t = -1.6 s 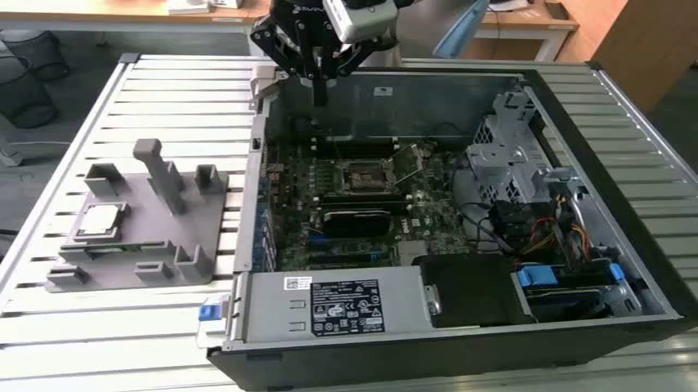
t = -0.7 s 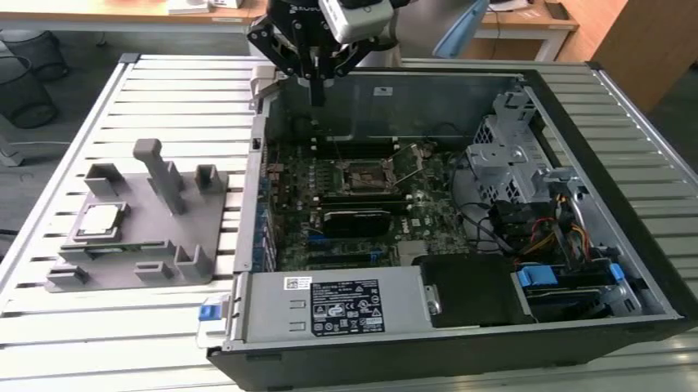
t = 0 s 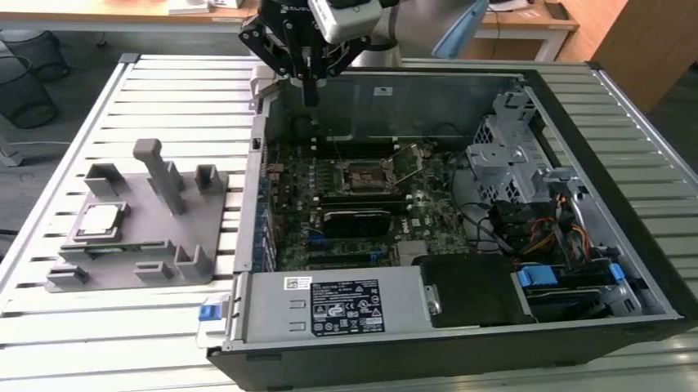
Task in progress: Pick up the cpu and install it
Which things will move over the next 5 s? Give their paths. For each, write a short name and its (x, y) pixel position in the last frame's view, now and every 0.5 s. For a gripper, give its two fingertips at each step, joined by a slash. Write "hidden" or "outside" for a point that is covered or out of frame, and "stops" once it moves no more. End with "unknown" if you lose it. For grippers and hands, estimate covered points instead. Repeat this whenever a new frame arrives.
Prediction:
gripper: (311, 110)/(311, 110) (307, 110)/(307, 110) (302, 110)/(302, 110) (297, 110)/(296, 110) (291, 111)/(291, 111) (286, 111)/(285, 111) (280, 111)/(280, 111) (274, 111)/(273, 111) (267, 111)/(266, 111) (260, 111)/(259, 111) (253, 112)/(252, 112)

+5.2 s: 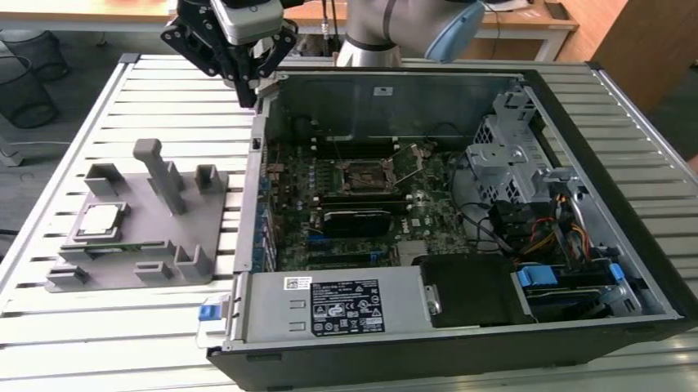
gripper: (250, 112)/(249, 112) (242, 112)/(242, 112) (235, 112)/(234, 112) (228, 113)/(228, 113) (224, 113)/(223, 113) (218, 114)/(217, 113) (211, 114)/(210, 114) (203, 114)/(202, 114) (195, 115)/(195, 115) (190, 116)/(189, 116) (185, 116)/(184, 116)

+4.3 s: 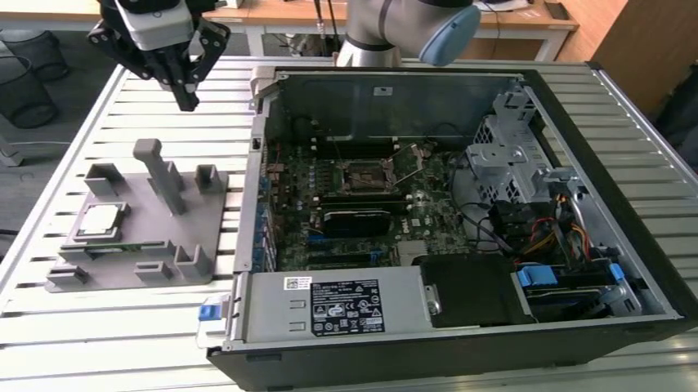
gripper: (192, 115)/(191, 115) (187, 116)/(186, 116) (182, 117)/(181, 117) (176, 118)/(176, 118) (170, 118)/(170, 118) (165, 120)/(164, 120) (159, 123)/(158, 123) (151, 125)/(150, 125) (143, 126)/(143, 126) (136, 127)/(136, 127) (129, 128)/(128, 128)

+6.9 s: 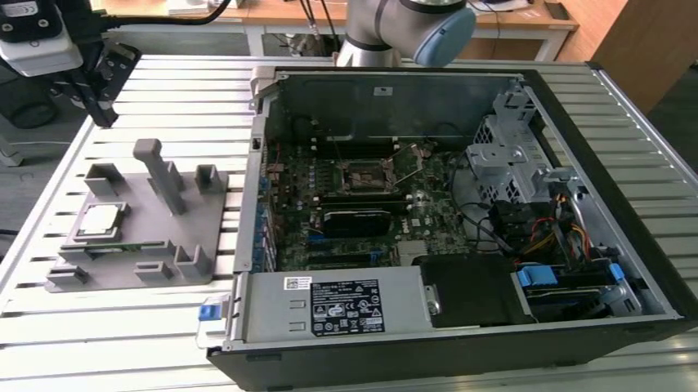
gripper: (110, 131)/(110, 131) (106, 134)/(105, 134) (96, 136)/(96, 136) (83, 137)/(82, 137) (68, 138)/(68, 138) (63, 140)/(62, 140) (52, 140)/(52, 140) (45, 141)/(44, 141) (38, 141)/(37, 141) stops

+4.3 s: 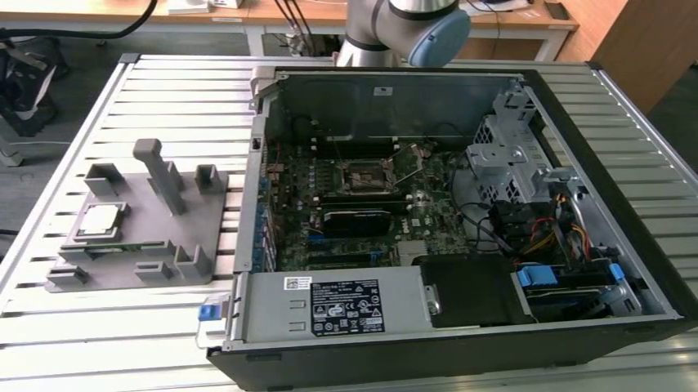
gripper: (36, 141)/(35, 141) (35, 142)/(34, 142) (36, 144)/(35, 144) (38, 146)/(37, 146) (39, 148)/(39, 148) (41, 150)/(40, 150) (42, 151)/(41, 151) (46, 153)/(40, 153) (56, 155)/(33, 154) (66, 158)/(24, 156) (74, 158)/(15, 157)

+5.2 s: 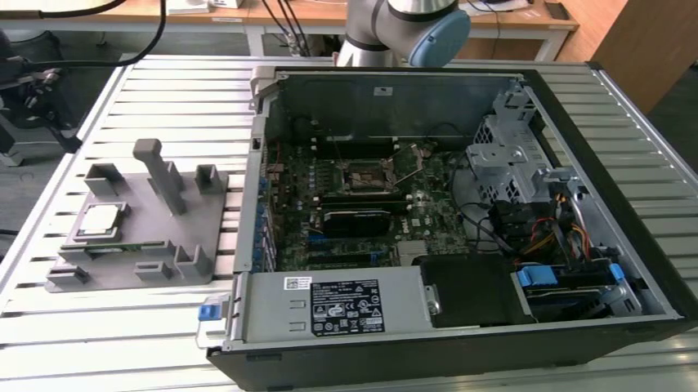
gripper: (75, 158)/(15, 157) (76, 160)/(17, 160) (78, 162)/(19, 162) (79, 164)/(20, 163) (81, 166)/(23, 166) (83, 168)/(25, 168) (86, 171)/(28, 171) (88, 174)/(30, 174) (89, 176)/(32, 177) (91, 178)/(34, 180) (93, 180)/(36, 183)

